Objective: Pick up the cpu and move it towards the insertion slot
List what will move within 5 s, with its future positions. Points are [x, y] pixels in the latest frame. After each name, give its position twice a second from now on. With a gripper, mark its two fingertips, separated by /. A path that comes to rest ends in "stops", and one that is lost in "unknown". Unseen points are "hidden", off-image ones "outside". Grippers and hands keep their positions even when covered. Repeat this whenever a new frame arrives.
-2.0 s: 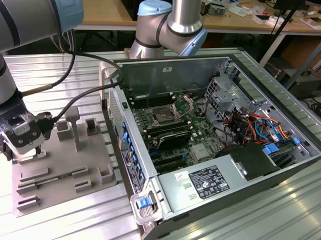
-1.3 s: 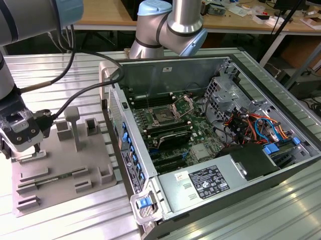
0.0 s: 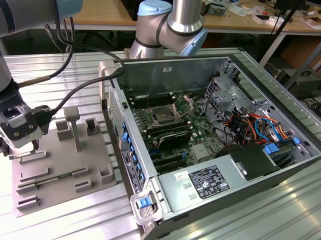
square silver CPU: [21, 147] [20, 146] [20, 145] [19, 144] [18, 143] [17, 142] [16, 141] [16, 140] [15, 139] stops
gripper: [35, 144]/[9, 151] [34, 143]/[9, 150] [34, 142]/[8, 148] [33, 141]/[7, 147] [32, 140]/[6, 146] [32, 139]/[6, 145] [31, 138]/[5, 144] [31, 137]/[4, 143] [30, 135]/[3, 141] stops

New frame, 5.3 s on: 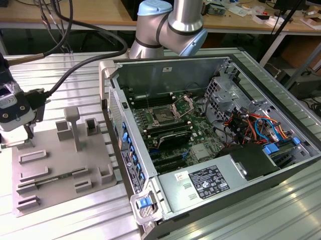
square silver CPU: [14, 136] [13, 135] [13, 134] [12, 134] [11, 133] [10, 131] [10, 130] [9, 129] [8, 128] stops
gripper: [29, 133]/[2, 139] [29, 132]/[1, 138] [28, 132]/[1, 138] [28, 130]/outside [27, 129]/outside [27, 128]/outside [26, 127]/outside [26, 126]/outside [25, 125]/outside [25, 124]/outside [24, 123]/outside

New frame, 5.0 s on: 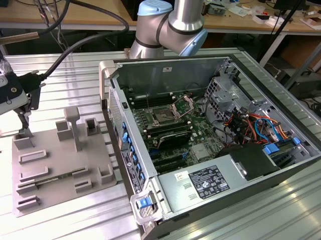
square silver CPU: [8, 125] [6, 124] [5, 122] [5, 121] [4, 120] [3, 119] [3, 117] [2, 115] [1, 113] [0, 111] [0, 109]
gripper: [24, 123]/outside [23, 121]/outside [23, 120]/outside [22, 118]/outside [22, 118]/outside [21, 116]/outside [20, 115]/outside [19, 113]/outside [18, 111]/outside [17, 108]/outside [17, 108]/outside

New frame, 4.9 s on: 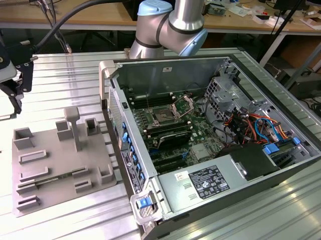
square silver CPU: [0, 109] [0, 109] [3, 109] [8, 109] [13, 108] [18, 107] [24, 106] [30, 106] [36, 105] [43, 104] [50, 103]
gripper: [17, 108]/outside [17, 108]/outside [20, 107]/outside [25, 107]/outside [30, 106]/outside [35, 105]/[5, 111] [40, 105]/[10, 110] [45, 104]/[15, 109] [51, 103]/[21, 109] [58, 103]/[29, 108] [66, 102]/[38, 107]

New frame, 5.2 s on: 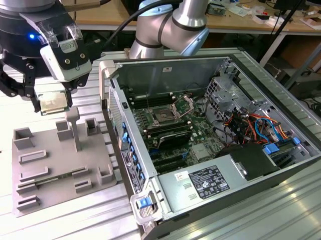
square silver CPU: [53, 103] [61, 101] [68, 100] [76, 100] [81, 99] [85, 98] [90, 98] [94, 97] [100, 97] [105, 96] [109, 96]
gripper: [68, 101]/[41, 106] [76, 100]/[49, 105] [82, 100]/[56, 104] [87, 99]/[62, 104] [93, 98]/[68, 103] [97, 98]/[72, 102] [102, 97]/[78, 102] [106, 97]/[82, 101] [111, 96]/[87, 100] [116, 96]/[93, 100] [120, 95]/[98, 99]

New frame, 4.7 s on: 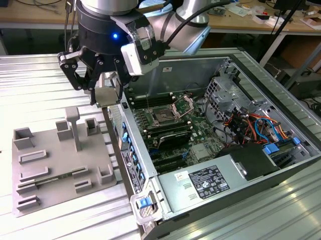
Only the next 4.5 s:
square silver CPU: [106, 96] [111, 96] [115, 95] [119, 94] [122, 94] [125, 94] [130, 93] [134, 93] [138, 93] [140, 92]
gripper: [118, 95]/[95, 100] [122, 95]/[99, 99] [125, 95]/[103, 99] [129, 94]/[107, 98] [132, 94]/[110, 98] [135, 94]/[114, 97] [139, 93]/[118, 97] [143, 93]/[122, 97] [146, 92]/[126, 96] [150, 92]/[130, 96]

